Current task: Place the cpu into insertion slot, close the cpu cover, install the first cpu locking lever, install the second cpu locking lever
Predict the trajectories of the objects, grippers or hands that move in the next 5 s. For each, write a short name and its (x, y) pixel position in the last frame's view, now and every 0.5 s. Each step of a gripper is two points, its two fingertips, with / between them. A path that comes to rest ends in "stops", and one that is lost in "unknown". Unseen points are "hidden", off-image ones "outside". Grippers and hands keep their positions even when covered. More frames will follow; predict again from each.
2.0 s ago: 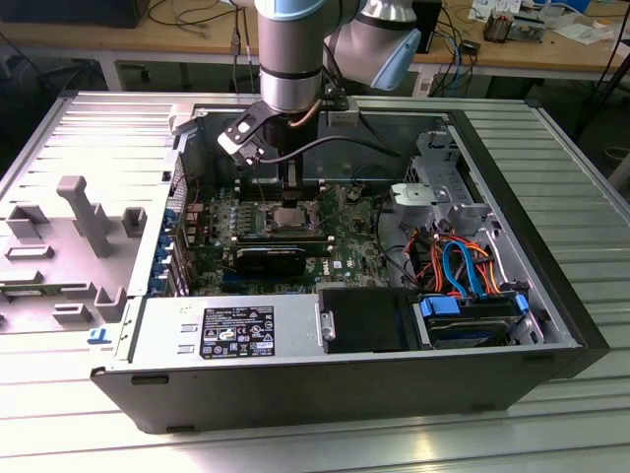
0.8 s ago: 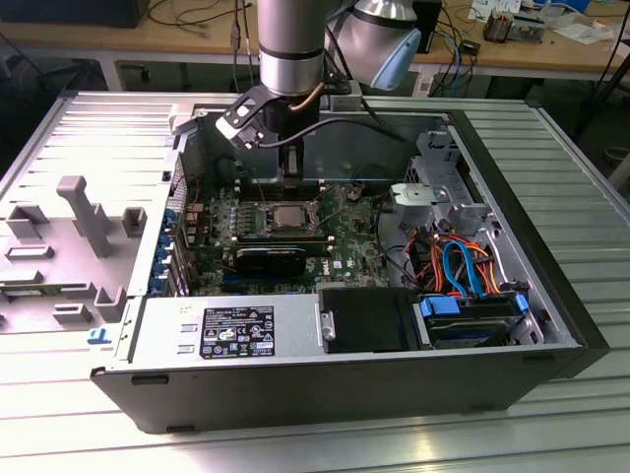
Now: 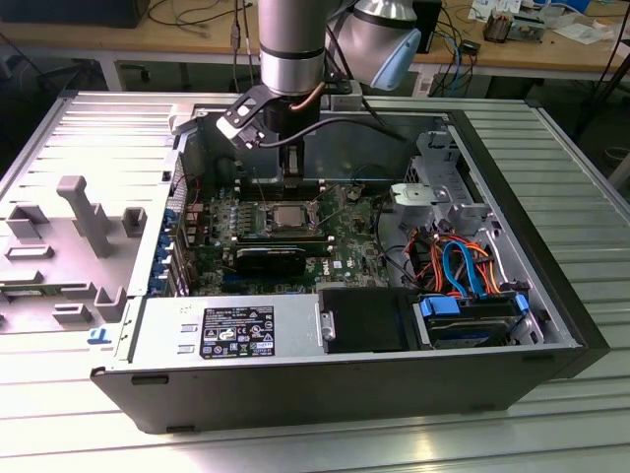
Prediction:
gripper: (291, 195)/(291, 194) (295, 195)/(295, 194) (296, 193)/(296, 193) (300, 188)/(300, 188) (307, 188)/(306, 188) (307, 185)/(307, 185) (307, 185)/(307, 184) (307, 184)/(307, 184) (309, 184)/(309, 184) (313, 184)/(313, 184) (323, 184)/(323, 184)

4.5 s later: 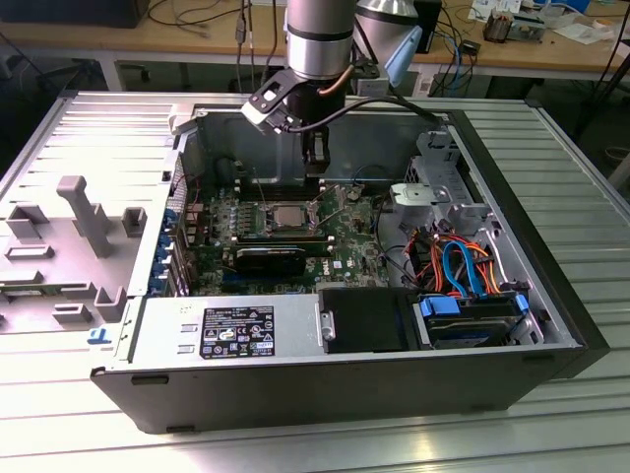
gripper: (313, 184)/(313, 184) (323, 184)/(323, 184) (331, 182)/(331, 182) (345, 182)/(345, 182) (350, 182)/(350, 182) (353, 184)/(353, 183) (354, 187)/(354, 186) (354, 191)/(354, 190) (353, 194)/(353, 194) stops

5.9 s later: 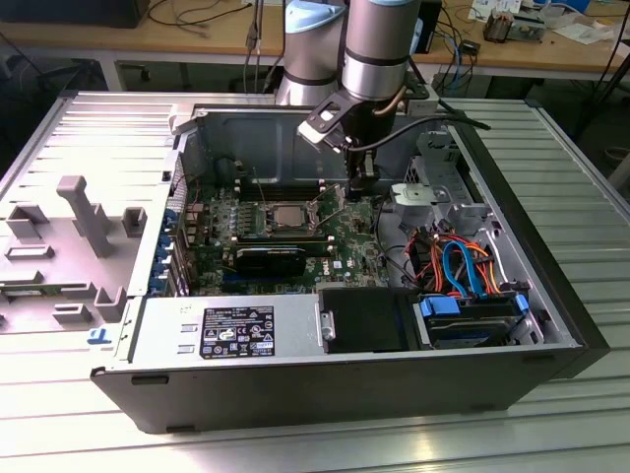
gripper: (352, 198)/(352, 197) (350, 199)/(350, 198) (347, 199)/(347, 198) (346, 199)/(345, 198) (345, 199)/(345, 198) (344, 199)/(344, 198) (344, 199)/(344, 198) (342, 199)/(342, 198) stops

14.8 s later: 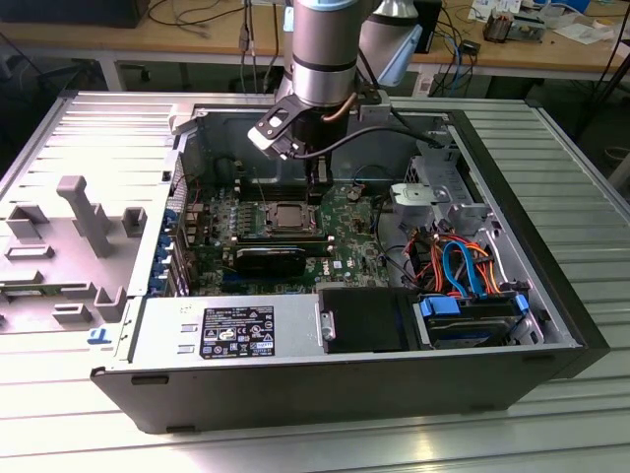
metal cpu socket cover: (307, 202) (306, 202) (305, 203) (305, 203) (304, 203) (304, 203) (300, 205) (298, 207) (297, 209) stops
gripper: (313, 202)/(313, 202) (309, 203)/(309, 203) (308, 203)/(308, 203) (308, 203)/(308, 203) (308, 204)/(308, 203) (308, 204)/(308, 203) (304, 204)/(304, 204) (293, 205)/(293, 204) stops

